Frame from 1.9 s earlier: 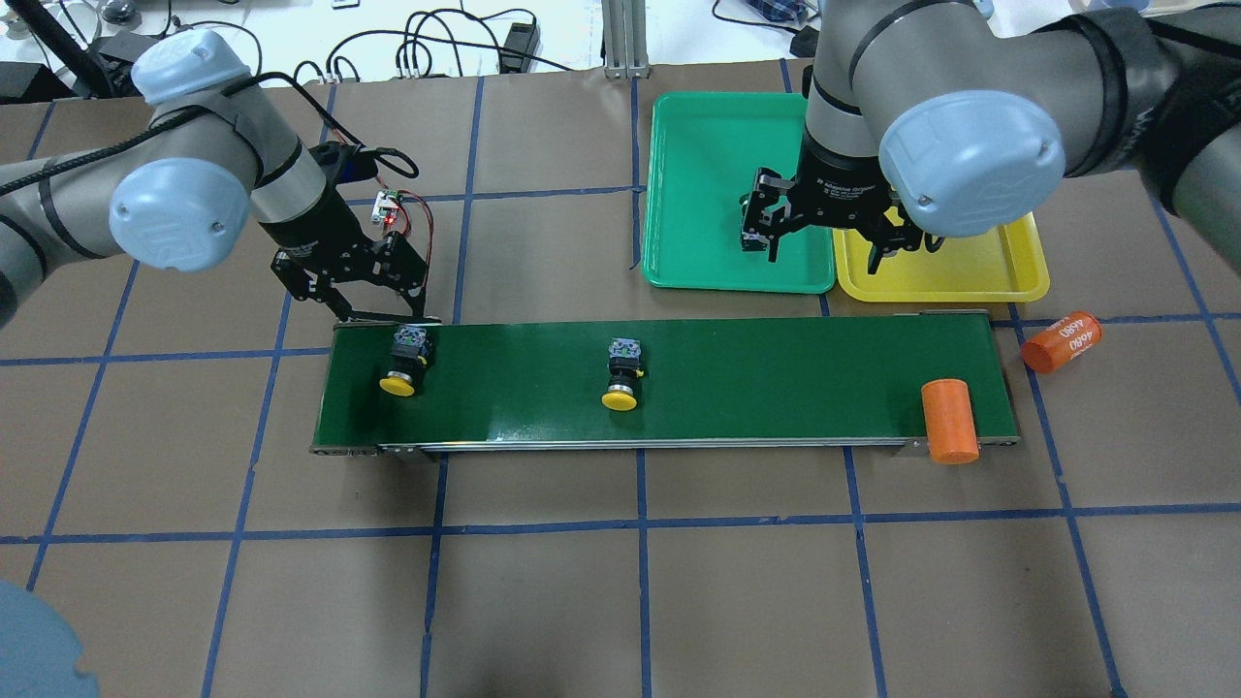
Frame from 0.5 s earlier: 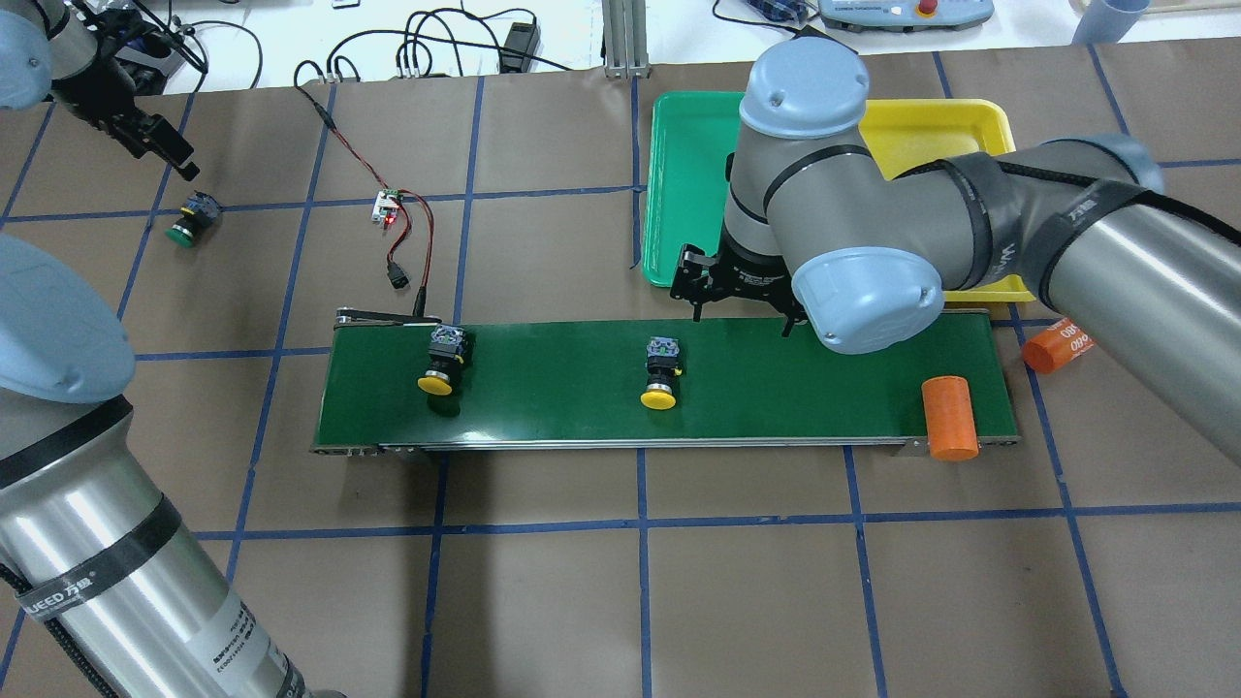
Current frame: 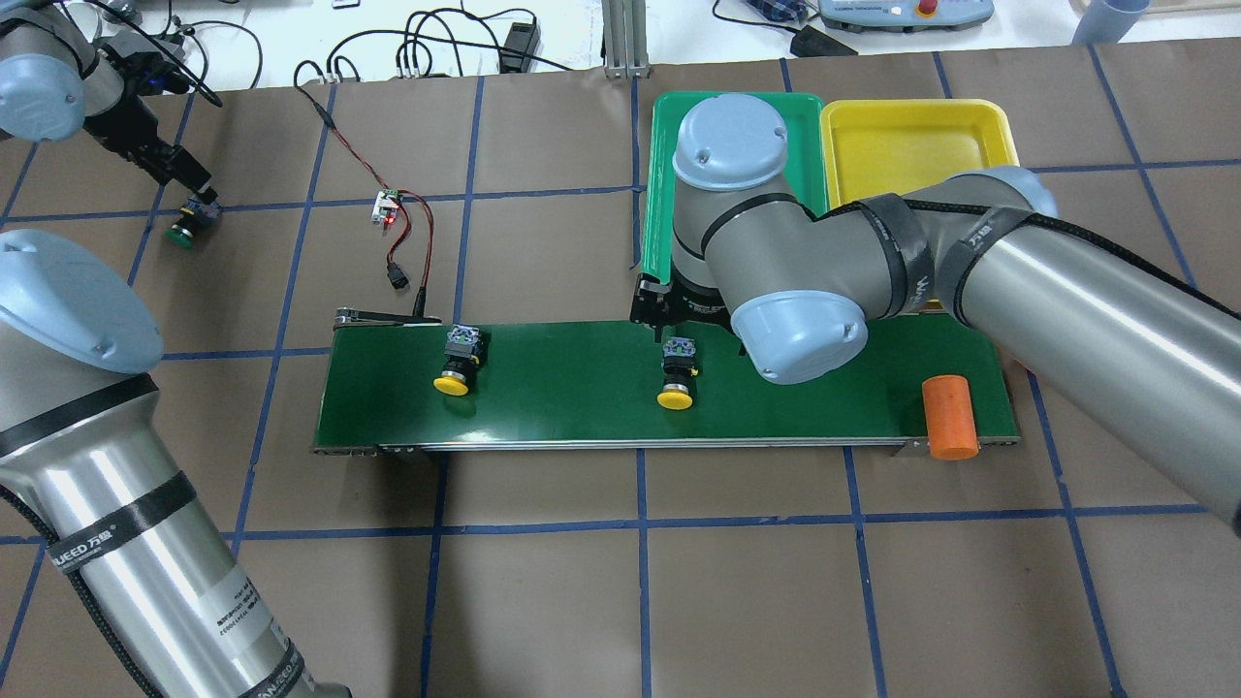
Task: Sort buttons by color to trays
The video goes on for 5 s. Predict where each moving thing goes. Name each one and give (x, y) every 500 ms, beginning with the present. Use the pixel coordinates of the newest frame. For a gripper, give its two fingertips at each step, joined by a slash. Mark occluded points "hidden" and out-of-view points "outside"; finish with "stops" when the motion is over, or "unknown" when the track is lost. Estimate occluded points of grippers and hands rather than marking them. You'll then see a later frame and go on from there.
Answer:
yellow push button: (677, 372) (693, 374) (703, 373) (740, 344) (835, 267) (907, 238) (980, 209) (981, 213) (963, 224) stops
yellow push button: (460, 361) (474, 361) (487, 361) (501, 361) (515, 360) (530, 360) (546, 359) (558, 359) (569, 359) (584, 358) (600, 357)
green push button: (192, 219) (192, 219) (243, 215) (295, 235) (339, 305) (370, 340) (401, 375) (418, 384) (431, 386) (446, 386) (461, 386)
plain orange cylinder: (950, 417) (950, 417) (952, 416) (956, 414) (962, 412) (973, 408) (985, 404) (991, 398) (996, 392) (1015, 390) (1035, 388)
robot's left gripper: (166, 179)/(208, 197) (195, 201)/(226, 211) (225, 199)/(241, 202) (320, 219)/(339, 223) (366, 292)/(378, 303) (396, 300)/(403, 316) (408, 333)/(415, 351) (395, 304)/(418, 349) (350, 222)/(412, 251) (296, 194)/(388, 203) (285, 188)/(380, 190)
robot's right gripper: (664, 334)/(740, 347) (663, 355)/(738, 367) (684, 373)/(726, 380) (707, 350)/(742, 356) (832, 250)/(866, 259) (933, 199)/(968, 201) (977, 203)/(1011, 204) (960, 203)/(1028, 205) (977, 186)/(1058, 188) (1017, 192)/(1122, 200) (957, 237)/(1062, 245)

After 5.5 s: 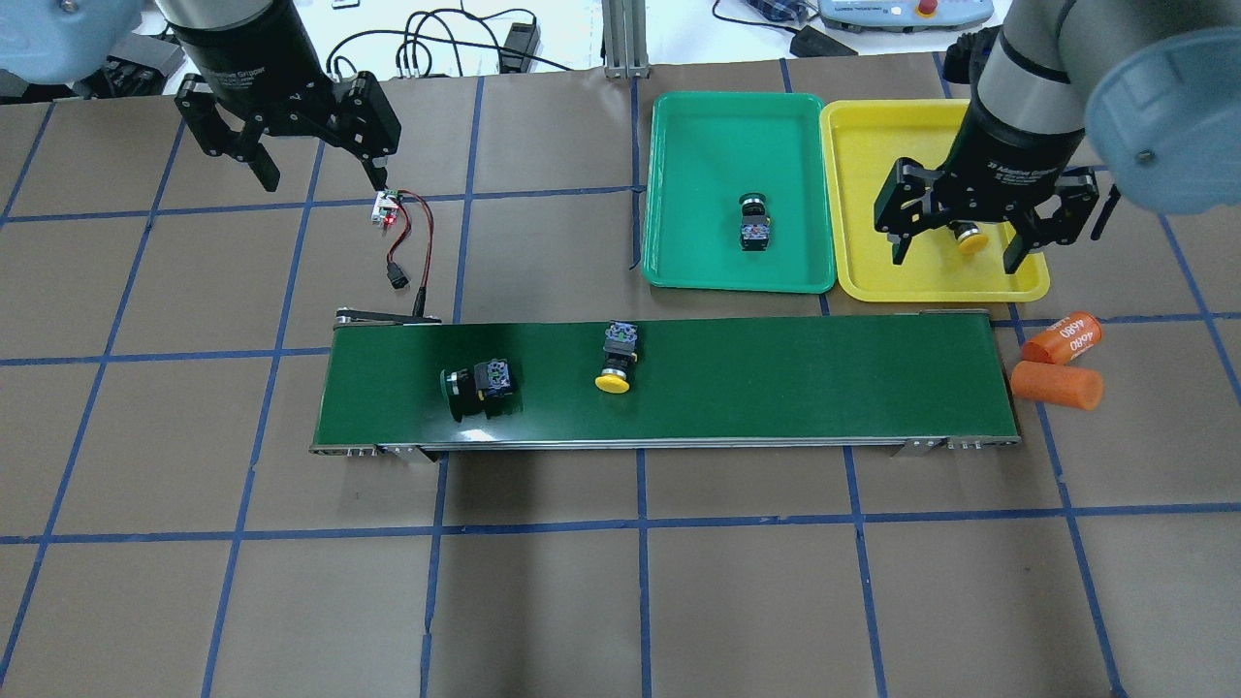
yellow push button: (617, 357) (635, 357) (653, 357) (668, 357) (683, 357) (694, 357) (712, 354) (779, 301) (875, 225) (922, 199) (905, 218)
green push button: (477, 386) (494, 385) (512, 384) (527, 383) (542, 382) (554, 382) (570, 381) (588, 380) (600, 380) (616, 380) (632, 380)
plain orange cylinder: (1057, 386) (1070, 397) (1082, 407) stops
robot's right gripper: (887, 259)/(987, 268) (821, 280)/(916, 289) (750, 292)/(836, 305) (708, 308)/(788, 320) (682, 325)/(759, 334) (674, 341)/(749, 350) (700, 364)/(746, 369) (747, 315)/(780, 321) (878, 215)/(912, 219) (927, 201)/(960, 203) (898, 205)/(937, 210)

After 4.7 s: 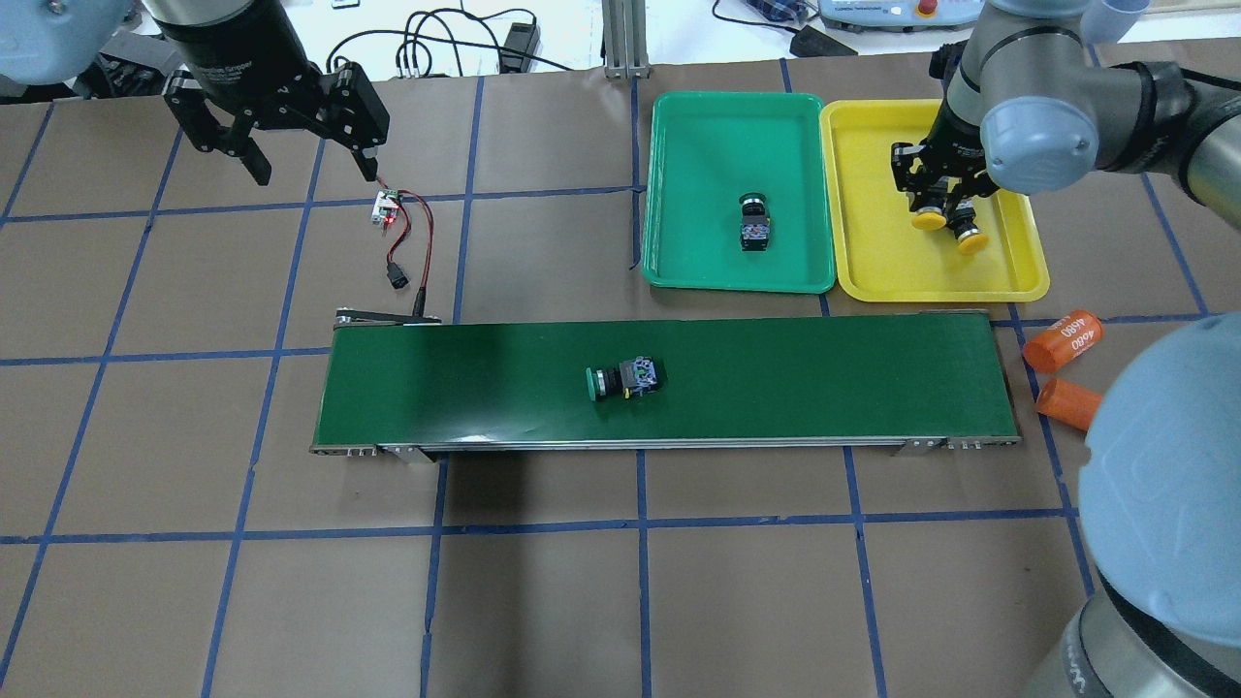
yellow push button: (931, 198) (895, 227) (900, 225) (900, 225) (900, 225) (900, 225) (900, 225) hidden hidden (900, 225) (900, 225)
green push button: (624, 380) (638, 380) (652, 380) (667, 379) (681, 378) (695, 378) (707, 378) (717, 378) (735, 378) (748, 378) (761, 379)
robot's right gripper: (917, 204)/(949, 207) (900, 201)/(954, 207) (947, 166)/(1023, 178) (975, 171)/(1053, 217) (979, 260)/(1039, 334) (899, 311)/(947, 385) (815, 320)/(851, 390) (771, 321)/(799, 388) (766, 333)/(791, 397) (762, 344)/(787, 407) (760, 358)/(783, 416)

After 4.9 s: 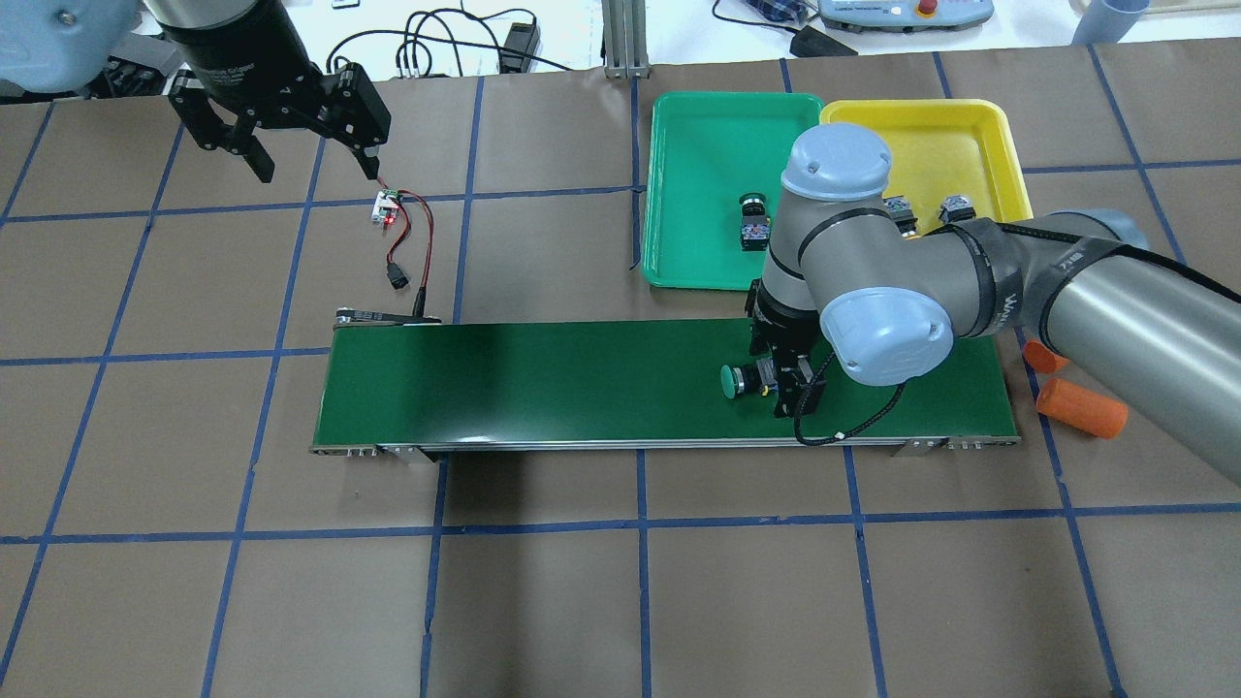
green push button: (758, 378) (769, 382) (793, 311) (808, 254) (801, 240) (795, 229) stops
robot's right gripper: (760, 354)/(783, 413) (768, 374)/(781, 403) (797, 318)/(818, 343) (801, 244)/(833, 258) (781, 236)/(813, 238) (790, 228)/(822, 225) (782, 218)/(846, 210) (792, 199)/(871, 194) (847, 216)/(947, 219) (894, 259)/(1003, 261) (905, 278)/(1016, 283)

